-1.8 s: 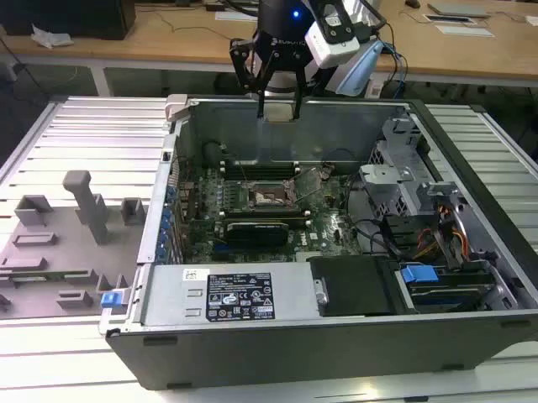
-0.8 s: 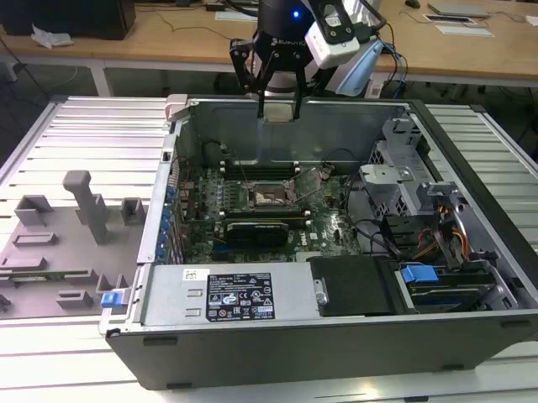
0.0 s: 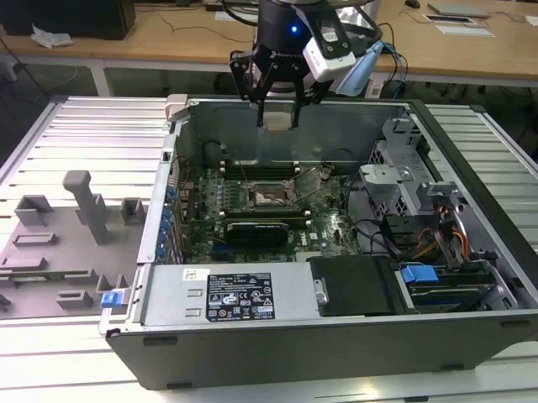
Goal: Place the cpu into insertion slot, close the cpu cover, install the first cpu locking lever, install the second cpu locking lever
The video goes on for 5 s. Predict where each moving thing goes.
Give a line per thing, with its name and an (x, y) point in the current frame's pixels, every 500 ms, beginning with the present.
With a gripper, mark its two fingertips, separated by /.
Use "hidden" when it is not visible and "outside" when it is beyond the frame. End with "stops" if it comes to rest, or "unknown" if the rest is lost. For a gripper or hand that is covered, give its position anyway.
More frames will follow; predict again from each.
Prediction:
silver square CPU chip: (277, 122) (276, 132) (275, 139) (275, 143) (275, 146) stops
gripper: (291, 126)/(262, 125) (290, 134)/(262, 133) (289, 142)/(261, 141) (288, 149)/(261, 148) (288, 150)/(261, 148) (289, 151)/(262, 148) (290, 152)/(262, 148) (290, 153)/(263, 147) stops

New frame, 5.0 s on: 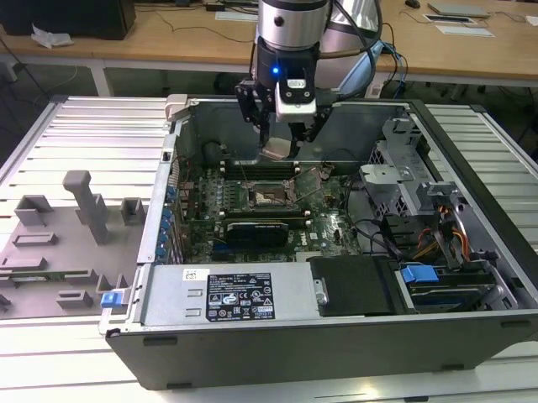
silver square CPU chip: (277, 149) (277, 150) (278, 150) (278, 151) (278, 152) (279, 154) (279, 157) (280, 160) (281, 162) (280, 166) (278, 170)
gripper: (291, 156)/(266, 147) (292, 156)/(267, 147) (292, 158)/(269, 146) (292, 159)/(271, 146) (292, 161)/(272, 147) (291, 164)/(274, 149) (290, 167)/(276, 151) (289, 170)/(277, 153) (288, 173)/(279, 156) (286, 177)/(281, 159) (281, 181)/(278, 163)

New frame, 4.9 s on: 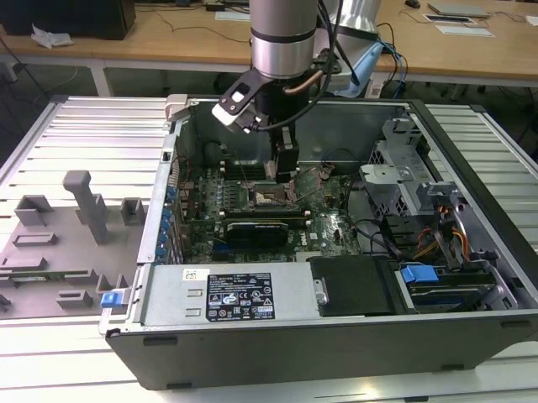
silver square CPU chip: (278, 170) (275, 171) (273, 174) (272, 177) (271, 183) (270, 186) (269, 188) stops
gripper: (283, 180)/(279, 162) (278, 183)/(275, 165) (276, 185)/(273, 168) (274, 189)/(271, 172) (273, 194)/(270, 177) (272, 196)/(269, 179) (270, 199)/(268, 182) (270, 200)/(267, 183) stops

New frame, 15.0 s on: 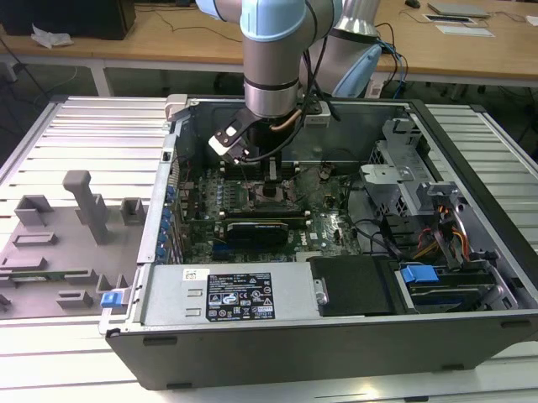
gripper: (269, 194)/(269, 194) (270, 192)/(270, 192) (270, 187)/(270, 186) (271, 180)/(271, 180) (271, 174)/(271, 174) (271, 174)/(271, 174) (271, 174)/(271, 174) (271, 174)/(271, 174) (272, 170)/(272, 170) (272, 170)/(272, 169) (284, 170)/(284, 169)

